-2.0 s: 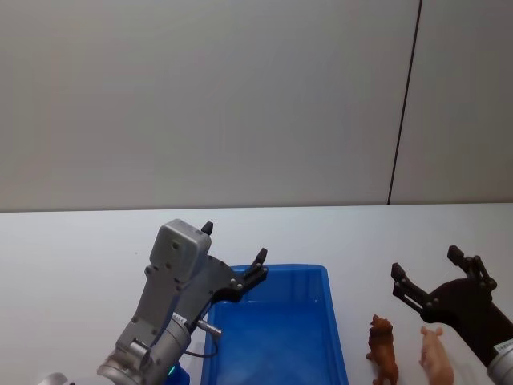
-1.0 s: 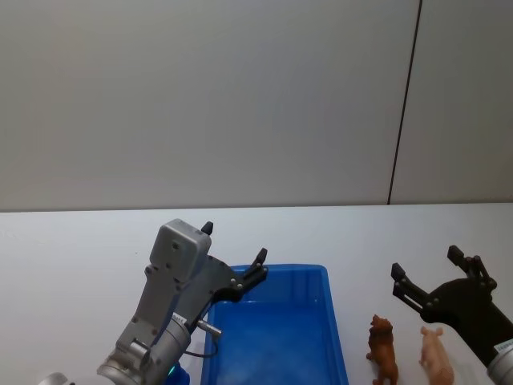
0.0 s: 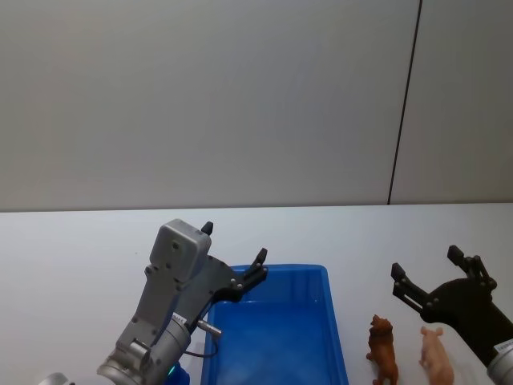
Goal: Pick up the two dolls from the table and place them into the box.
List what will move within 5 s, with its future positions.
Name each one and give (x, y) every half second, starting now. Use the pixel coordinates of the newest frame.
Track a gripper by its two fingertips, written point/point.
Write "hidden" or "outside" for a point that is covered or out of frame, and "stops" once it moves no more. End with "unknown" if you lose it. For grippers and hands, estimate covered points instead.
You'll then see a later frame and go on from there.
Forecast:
pink toy pig: (436, 358) (436, 358) (436, 358) (436, 358) (436, 358) (436, 358) (436, 354) (434, 338) (409, 310) (361, 298) (318, 315)
robot's right gripper: (395, 268)/(448, 251) (400, 273)/(453, 257) (408, 293)/(463, 281) (410, 323)/(464, 312) (413, 345)/(467, 334) (411, 359)/(463, 347) (418, 366)/(450, 358) (422, 350)/(442, 345) (398, 316)/(418, 309) (350, 305)/(369, 296) (285, 322)/(307, 306)

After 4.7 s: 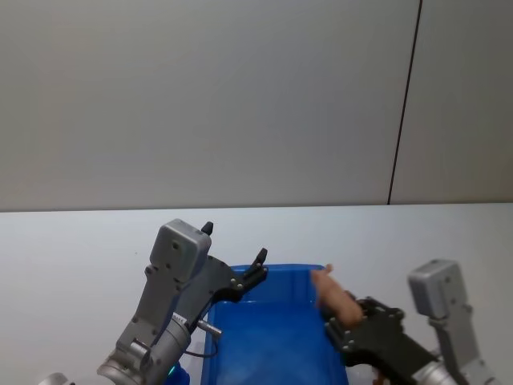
pink toy pig: (337, 298) (306, 327) (274, 357) (255, 375) stops
brown toy lion: (382, 350) (382, 350) (382, 350) (382, 350) (382, 350) (382, 350) (382, 350) (382, 348) (382, 343) (368, 309) (324, 282)
robot's right gripper: (324, 309)/(341, 298) (268, 329)/(298, 305) (267, 327)/(310, 296) (306, 319)/(354, 293) (350, 326)/(401, 306) (360, 349)/(411, 331) (357, 362)/(404, 347) (366, 363)/(391, 356) (375, 358)/(392, 353) (362, 323)/(379, 318) (316, 294)/(332, 286)

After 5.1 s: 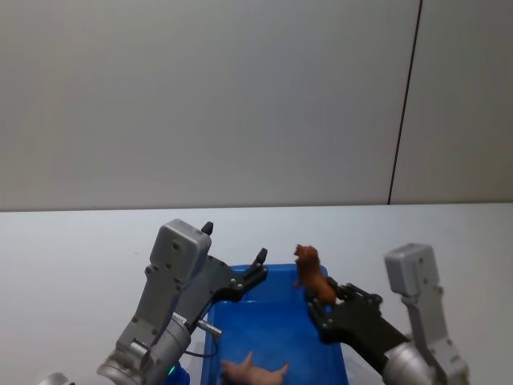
brown toy lion: (314, 277) (268, 318) stops
robot's left gripper: (209, 225)/(259, 251) (209, 225)/(259, 251) (209, 225)/(259, 251) (209, 225)/(259, 251) (208, 226)/(259, 251) (190, 238)/(242, 261) (164, 266)/(216, 284) (147, 292)/(199, 307) (133, 317)/(184, 330) (130, 333)/(180, 348) (137, 344)/(185, 360)
robot's right gripper: (308, 292)/(324, 284) (278, 288)/(313, 272) (294, 279)/(341, 260) (338, 292)/(389, 278) (360, 303)/(412, 290) (366, 306)/(418, 294) stops

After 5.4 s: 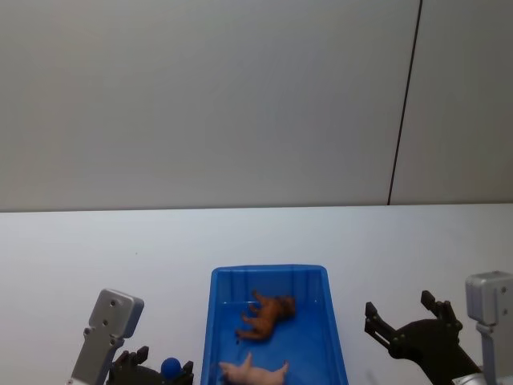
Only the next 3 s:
blue toy duck: (172, 375) (170, 375) (172, 365) (180, 332) (204, 304) (243, 313) (291, 335)
robot's left gripper: (143, 351)/(187, 366) (155, 357)/(177, 365) (164, 353)/(175, 357) (171, 311)/(180, 314) (200, 284)/(205, 287) (236, 276)/(249, 284) (246, 268)/(279, 293)

